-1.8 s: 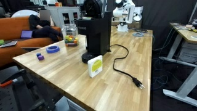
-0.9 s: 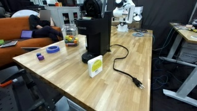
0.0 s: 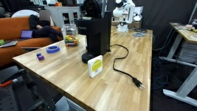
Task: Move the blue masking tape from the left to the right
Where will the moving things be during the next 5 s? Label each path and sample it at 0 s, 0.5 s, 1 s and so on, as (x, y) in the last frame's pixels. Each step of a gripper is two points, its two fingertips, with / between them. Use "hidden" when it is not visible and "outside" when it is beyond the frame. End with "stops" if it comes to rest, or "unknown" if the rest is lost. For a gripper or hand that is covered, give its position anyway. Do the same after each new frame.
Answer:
gripper: outside outside outside outside outside outside (44, 10)/(28, 9) (43, 9)/(28, 8) (45, 7)/(29, 6) (49, 12)/(34, 10) (50, 16)/(36, 15)

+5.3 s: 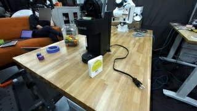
gripper: (50, 16)/(36, 15) (51, 16)/(38, 15) (52, 26)/(41, 25) (53, 30)/(43, 28) (53, 30)/(43, 28) (52, 35)/(42, 32) (52, 43)/(42, 40) (53, 42)/(43, 39) (55, 45)/(45, 42) (57, 47)/(47, 45) (57, 49)/(47, 46)

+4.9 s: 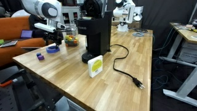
blue masking tape roll: (53, 49) (53, 49) (53, 49) (53, 49) (52, 49) (49, 48) (47, 47) (45, 45) (46, 44) (42, 42) (42, 42)
gripper: (57, 49)/(47, 46) (58, 50)/(48, 47) (59, 51)/(50, 48) (59, 51)/(52, 48) (57, 50)/(55, 50) (56, 50)/(54, 49) (52, 47)/(50, 46) (51, 45)/(49, 45) (50, 46)/(49, 45) (45, 44)/(44, 43) (43, 44)/(43, 43)

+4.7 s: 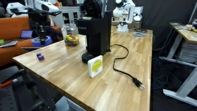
blue masking tape roll: (42, 41) (42, 42) (45, 48) (47, 47) (49, 47) (54, 48) (62, 50) (62, 50) (62, 52) (64, 58) (66, 62)
gripper: (43, 44)/(43, 43) (44, 45)/(43, 44) (44, 51)/(45, 50) (46, 50)/(47, 49) (46, 50)/(46, 49) (52, 51)/(53, 50) (56, 53)/(58, 52) (56, 54)/(58, 52) (55, 55)/(57, 54) (56, 61)/(59, 60) (57, 64)/(60, 63)

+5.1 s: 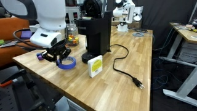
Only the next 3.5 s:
blue masking tape roll: (66, 63) (62, 68) (61, 69) stops
gripper: (57, 65)/(60, 64) (52, 71)/(55, 70) (48, 73)/(53, 72) (41, 75)/(55, 69) (42, 70)/(57, 61) (43, 62)/(56, 52) (33, 54)/(42, 45) (29, 54)/(38, 45)

